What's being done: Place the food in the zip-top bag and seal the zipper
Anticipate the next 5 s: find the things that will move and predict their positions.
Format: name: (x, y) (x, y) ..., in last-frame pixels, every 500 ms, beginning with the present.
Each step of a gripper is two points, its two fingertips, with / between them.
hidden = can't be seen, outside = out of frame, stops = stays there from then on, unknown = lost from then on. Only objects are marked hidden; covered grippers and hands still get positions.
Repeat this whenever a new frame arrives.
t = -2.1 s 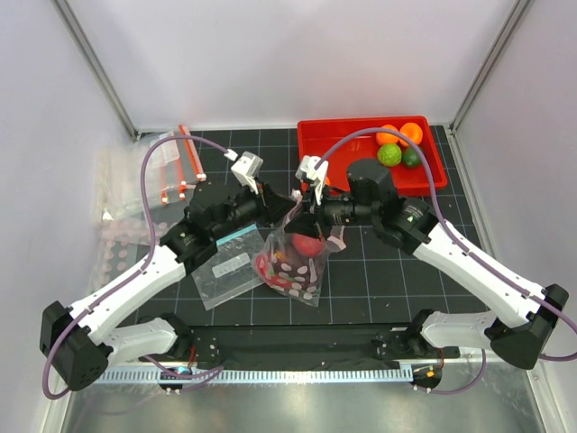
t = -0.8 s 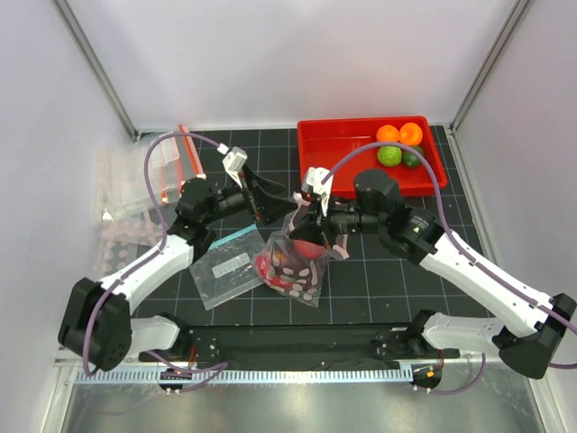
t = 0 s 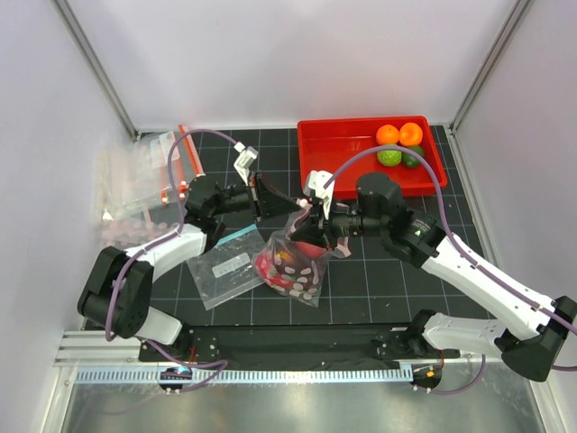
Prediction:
polka-dot bag with pink zipper: (299, 258) (300, 254) (301, 252) (301, 253) (301, 253) (300, 253) (300, 253) (300, 252) (294, 248) (290, 243) (291, 244)
red apple: (310, 244) (312, 246) (312, 245) (312, 245) (312, 246) (312, 247) (311, 247) (311, 246) (306, 241) (299, 233) (299, 232)
robot's left gripper: (299, 206)/(299, 206) (296, 202)/(296, 202) (290, 197)/(290, 197) (289, 199)/(289, 199) (289, 200)/(289, 200) (288, 198)/(290, 201) (289, 200)/(289, 200) (289, 201)/(289, 201) (281, 199)/(281, 199) (263, 192)/(263, 192) (278, 202)/(278, 202)
robot's right gripper: (291, 235)/(291, 235) (292, 238)/(298, 224) (315, 221)/(327, 202) (298, 200)/(311, 186) (293, 199)/(298, 192) (293, 196)/(293, 196) (290, 199)/(294, 193) (290, 195)/(291, 194) (294, 197)/(295, 196) (301, 207)/(310, 196) (288, 207)/(300, 189)

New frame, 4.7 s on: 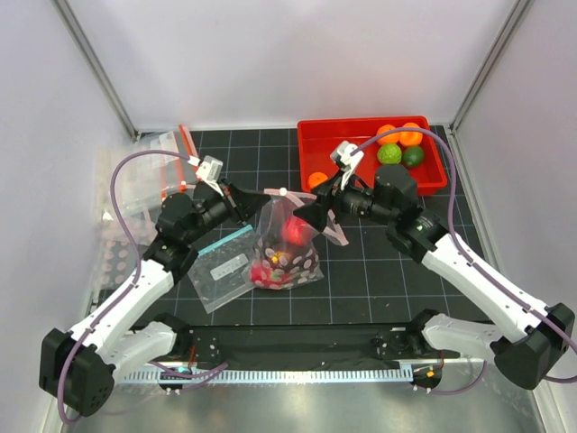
polka-dot bag with pink zipper: (289, 241) (292, 246) (293, 251) (293, 252) (290, 250) (284, 245) (275, 239) (269, 235) (270, 234) (276, 236) (285, 231)
red apple: (297, 230) (300, 234) (305, 240) (306, 243) (304, 243) (300, 241) (292, 235) (288, 226) (284, 222) (288, 224) (301, 222)
dark purple grapes: (287, 257) (288, 259) (289, 263) (289, 265) (289, 263) (283, 261) (275, 256) (268, 252) (268, 251) (271, 252) (280, 246)
robot's left gripper: (269, 195)/(269, 195) (281, 204)/(281, 204) (278, 199)/(286, 208) (288, 206)/(288, 206) (266, 196)/(266, 196) (240, 194)/(240, 194) (225, 195)/(225, 195) (226, 192)/(226, 192) (241, 194)/(241, 194) (254, 199)/(255, 199) (248, 196)/(255, 199)
robot's right gripper: (295, 211)/(311, 190) (289, 205)/(295, 195) (292, 207)/(292, 206) (291, 213)/(292, 211) (294, 212)/(295, 211) (307, 213)/(309, 211) (324, 209)/(326, 208) (311, 226)/(328, 207) (300, 225)/(319, 204) (290, 214)/(307, 188) (282, 202)/(283, 202)

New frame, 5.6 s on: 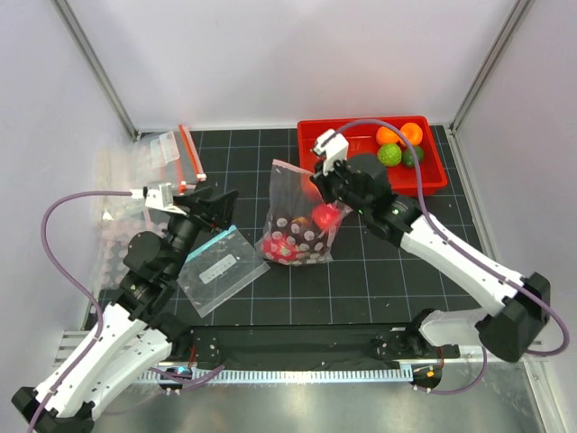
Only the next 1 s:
polka-dot bag with pink zipper: (300, 217) (302, 201) (303, 196)
red apple: (326, 216) (325, 201) (325, 199)
pink dragon fruit: (283, 248) (285, 238) (285, 235)
dark purple grapes: (298, 232) (297, 215) (297, 210)
robot's left gripper: (214, 187)/(236, 189) (213, 191)/(238, 190) (217, 203)/(244, 200)
robot's right gripper: (312, 176)/(313, 176) (316, 160)/(351, 156) (363, 182)/(394, 194)

